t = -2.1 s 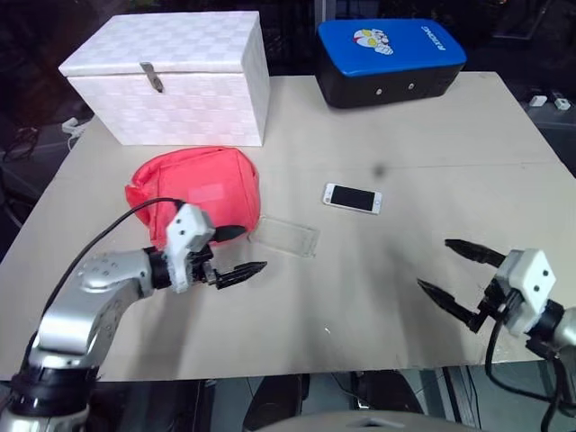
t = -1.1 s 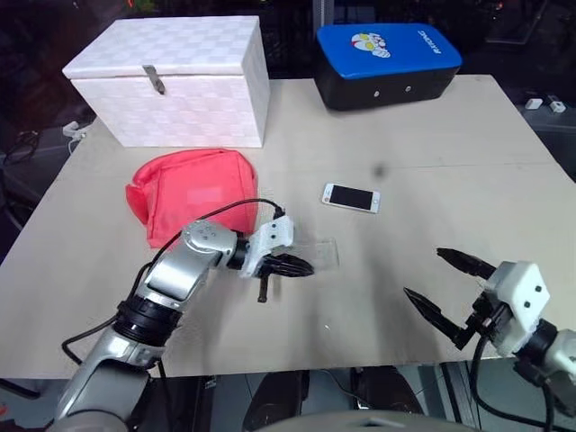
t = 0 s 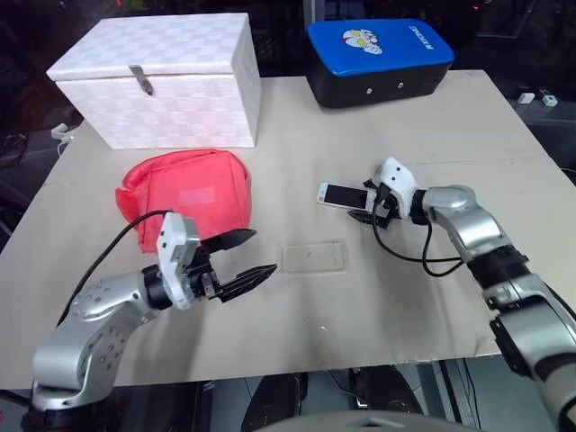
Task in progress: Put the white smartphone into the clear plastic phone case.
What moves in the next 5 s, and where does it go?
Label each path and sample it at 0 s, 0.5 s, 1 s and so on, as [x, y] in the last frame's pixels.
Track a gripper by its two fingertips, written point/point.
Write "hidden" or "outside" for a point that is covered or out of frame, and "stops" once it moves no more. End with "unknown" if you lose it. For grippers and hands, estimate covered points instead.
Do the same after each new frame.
white smartphone: [347, 197] [345, 197] [356, 202] [324, 244] [326, 251] [327, 258] [326, 261] stops
clear plastic phone case: [312, 257] [312, 257] [312, 257] [312, 257] [312, 257] [314, 261] [313, 266] [312, 272] stops
left gripper: [256, 231]/[277, 266] [240, 242]/[261, 280] [224, 241]/[246, 276] [220, 256]/[240, 289] [222, 260]/[241, 295] [224, 262]/[243, 298] [228, 263]/[246, 299] [233, 261]/[251, 296] [243, 260]/[261, 294] [250, 259]/[268, 293] [259, 260]/[273, 287]
right gripper: [364, 183]/[347, 212] [356, 184]/[345, 212] [365, 193]/[359, 217] [331, 227]/[332, 261] [333, 233]/[335, 268] [334, 238]/[336, 273] [333, 235]/[336, 274] [324, 241]/[325, 270] [309, 264]/[309, 269] [304, 267]/[303, 272] [311, 254]/[311, 259]

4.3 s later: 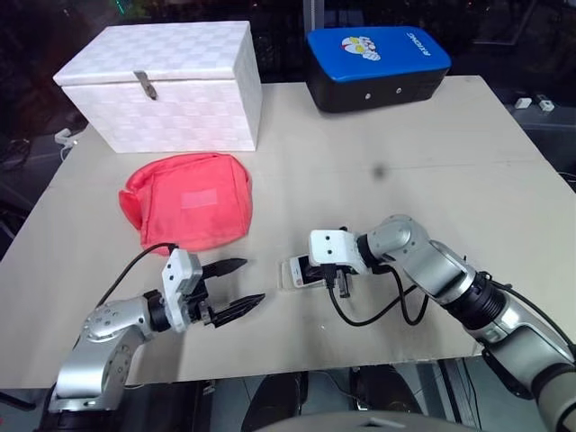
white smartphone: [325, 266] [325, 265] [327, 267] [328, 268] [324, 272] [322, 275] [321, 280] [322, 283] [324, 282] [326, 282] [329, 283]
clear plastic phone case: [313, 274] [314, 273] [316, 275] [317, 276] [317, 281] [316, 284] [317, 286] [318, 287] [319, 287] [321, 286] [324, 286]
left gripper: [248, 261]/[265, 294] [255, 257]/[273, 290] [264, 266]/[273, 283] [274, 273]/[276, 280] [278, 273]/[280, 279] [278, 279]/[279, 284] [278, 280]/[279, 285] [279, 276]/[280, 282] [280, 274]/[282, 280] [284, 273]/[286, 278] [287, 274]/[288, 279]
right gripper: [305, 269]/[304, 274] [302, 264]/[302, 269] [324, 239]/[324, 243] [352, 244]/[352, 248] [357, 265]/[357, 269] [352, 244]/[352, 248] [350, 247]/[351, 251] [330, 259]/[331, 263] [309, 267]/[310, 271] [307, 265]/[308, 270] [329, 286]/[331, 290]

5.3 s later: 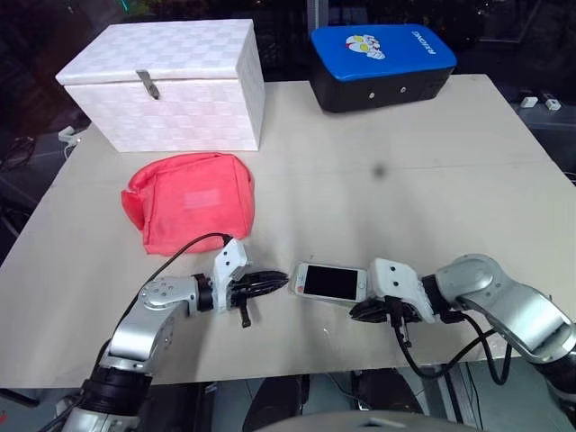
white smartphone: [331, 283] [334, 280] [335, 267] [336, 264] stops
clear plastic phone case: [326, 285] [328, 283] [331, 269] [333, 266] stops
left gripper: [288, 275]/[289, 281] [287, 281]/[289, 286] [290, 270]/[292, 275] [294, 265]/[296, 271] [296, 265]/[298, 270] stops
right gripper: [350, 311]/[351, 316] [348, 305]/[349, 310] [367, 269]/[368, 273] [387, 240]/[388, 244] [369, 258]/[370, 262] [363, 251]/[364, 255] [339, 239]/[341, 243] [303, 257]/[305, 262] [329, 258]/[331, 262] [355, 258]/[356, 262] [368, 261]/[369, 265]

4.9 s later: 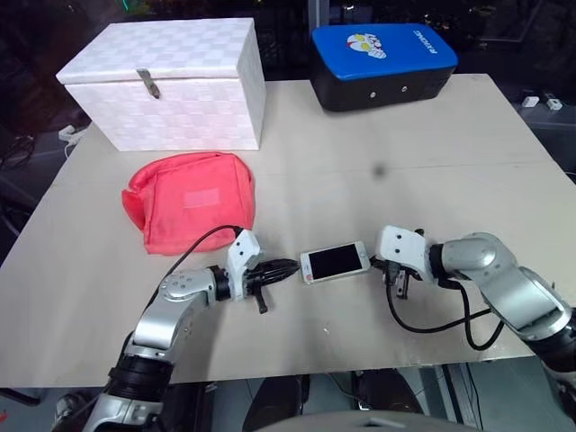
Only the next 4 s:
white smartphone: [335, 262] [327, 262] [328, 261] [328, 261] [328, 264] [326, 267] stops
clear plastic phone case: [335, 264] [327, 264] [328, 263] [328, 263] [328, 264] [326, 268] stops
left gripper: [299, 262]/[301, 266] [293, 256]/[294, 261] [304, 251]/[306, 256] [317, 261]/[319, 267] [318, 263]/[320, 269] [318, 269]/[320, 274] stops
right gripper: [370, 259]/[371, 263] [362, 262]/[363, 266] [363, 245]/[364, 249] [345, 245]/[346, 250] [344, 247]/[345, 251] [342, 249]/[343, 254] [344, 255]/[345, 259] [346, 260]/[347, 265] [344, 263]/[345, 267]

